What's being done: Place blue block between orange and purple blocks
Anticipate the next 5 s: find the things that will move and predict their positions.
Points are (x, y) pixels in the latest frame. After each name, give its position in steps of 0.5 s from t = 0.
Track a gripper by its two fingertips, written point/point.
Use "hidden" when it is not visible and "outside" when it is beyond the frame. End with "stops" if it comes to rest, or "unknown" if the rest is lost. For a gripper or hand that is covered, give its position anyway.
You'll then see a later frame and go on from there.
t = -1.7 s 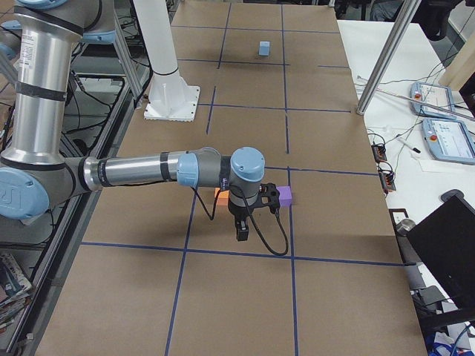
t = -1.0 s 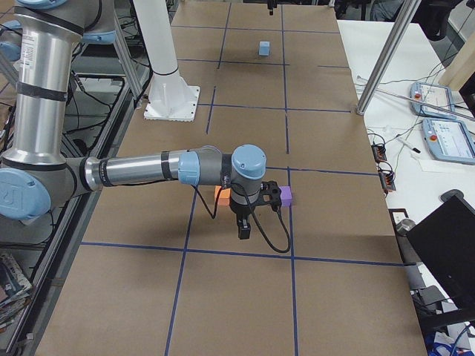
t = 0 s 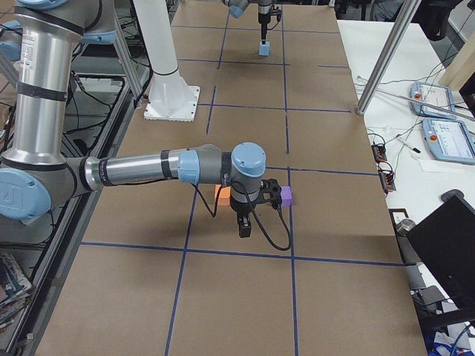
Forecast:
light blue block: (264, 48) (266, 48) (268, 49) (269, 54) (263, 77) (257, 98) (256, 101) (255, 102) hidden hidden hidden
left gripper: (245, 237)/(245, 231) (245, 237)/(245, 231) (244, 237)/(244, 231) (244, 237)/(244, 231) (245, 236)/(245, 231) (245, 236)/(245, 231) (255, 226)/(255, 221) (268, 207)/(268, 201) (274, 164)/(277, 160) (271, 137)/(274, 133) (264, 119)/(265, 115)
right gripper: (263, 44)/(263, 42) (266, 47)/(266, 44) (268, 50)/(268, 47) (268, 57)/(268, 54) (263, 80)/(263, 76) (257, 102)/(257, 97) (263, 90)/(263, 86) (272, 68)/(272, 65) (277, 26)/(277, 23) outside outside

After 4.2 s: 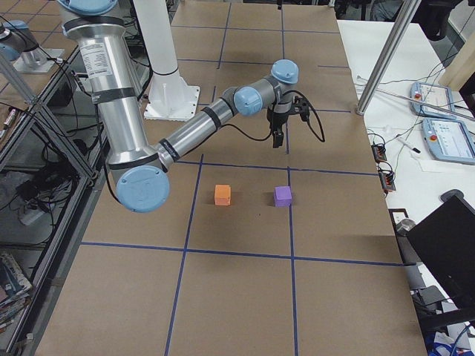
light blue block: hidden hidden hidden (255, 102) (255, 102) (257, 102) (261, 107) (269, 146) (269, 174) (259, 191) (256, 195)
left gripper: (276, 148)/(280, 145) (268, 130)/(271, 126) (261, 112)/(262, 108) (256, 103)/(256, 99) (254, 106)/(254, 101) (256, 106)/(257, 102) (260, 111)/(261, 107) (269, 150)/(271, 145) (269, 180)/(272, 174) (259, 198)/(260, 191) (261, 205)/(261, 198)

